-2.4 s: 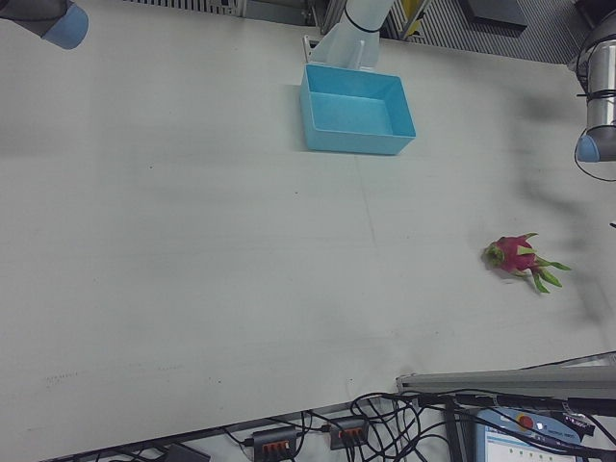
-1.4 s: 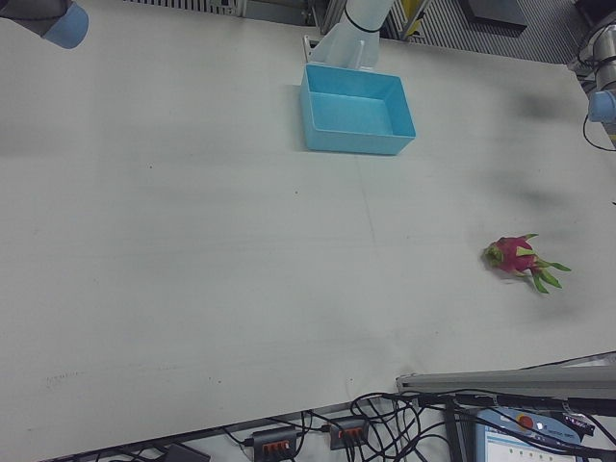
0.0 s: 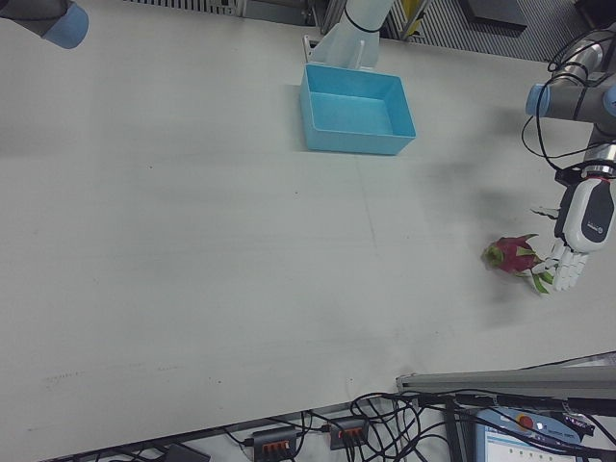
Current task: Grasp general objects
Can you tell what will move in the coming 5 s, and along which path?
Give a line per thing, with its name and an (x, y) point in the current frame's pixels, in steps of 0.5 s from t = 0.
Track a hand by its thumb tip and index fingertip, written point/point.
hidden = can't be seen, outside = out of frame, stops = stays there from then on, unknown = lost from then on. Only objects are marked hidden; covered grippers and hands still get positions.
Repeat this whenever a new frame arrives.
pink dragon fruit: (520, 258) (520, 258) (520, 258) (520, 258) (521, 257) (521, 256) (523, 254) (522, 246) (513, 236) (500, 223) (467, 190)
five-fingered robot hand: (531, 209)/(524, 272) (527, 219)/(524, 280) (519, 224)/(517, 284) (512, 227)/(508, 282) (512, 230)/(506, 273) (512, 234)/(504, 264) (514, 233)/(503, 255) (517, 221)/(507, 244) (515, 210)/(507, 230) (509, 203)/(504, 214) (480, 174)/(474, 178)

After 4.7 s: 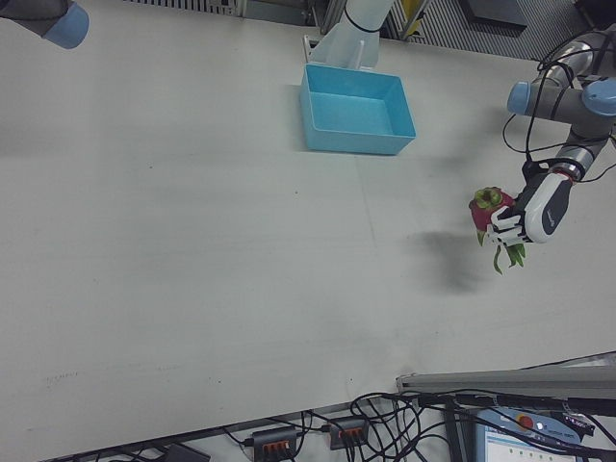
pink dragon fruit: (496, 218) (450, 173) (405, 128) (375, 95) (371, 82) (367, 69) (348, 90) (349, 105) (358, 114) stops
five-fingered robot hand: (507, 200)/(503, 208) (465, 159)/(457, 162) (423, 118)/(412, 115) (395, 87)/(380, 81) (391, 74)/(375, 66) (386, 61)/(369, 52) (368, 47)/(342, 43) (372, 61)/(344, 65) (391, 87)/(364, 99) (464, 152)/(448, 169) (525, 202)/(523, 230)

